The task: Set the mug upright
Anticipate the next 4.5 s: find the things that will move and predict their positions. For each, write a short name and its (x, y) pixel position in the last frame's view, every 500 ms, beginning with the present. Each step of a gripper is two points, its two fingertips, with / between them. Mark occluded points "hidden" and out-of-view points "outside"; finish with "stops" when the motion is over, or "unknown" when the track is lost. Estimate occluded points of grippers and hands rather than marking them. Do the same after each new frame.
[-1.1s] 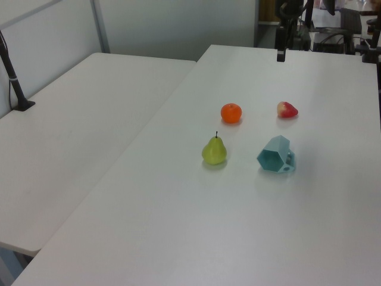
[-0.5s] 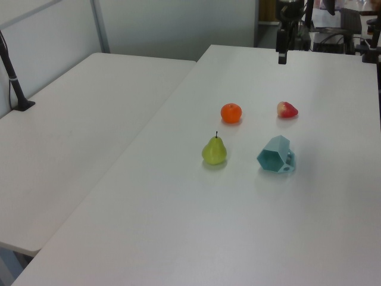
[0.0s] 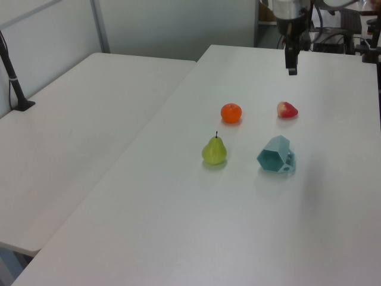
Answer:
light blue hexagonal mug: (276, 155) (276, 155) (276, 155) (276, 155) (276, 152) (273, 143) (270, 129) (266, 139) stops
gripper: (297, 53)/(293, 73) (296, 83)/(293, 112) (288, 119)/(284, 149) (282, 137)/(277, 165) (280, 139)/(277, 153) (280, 133)/(279, 136) (275, 122)/(274, 125) (266, 133)/(265, 135) (265, 135)/(265, 138) (268, 109)/(267, 123)

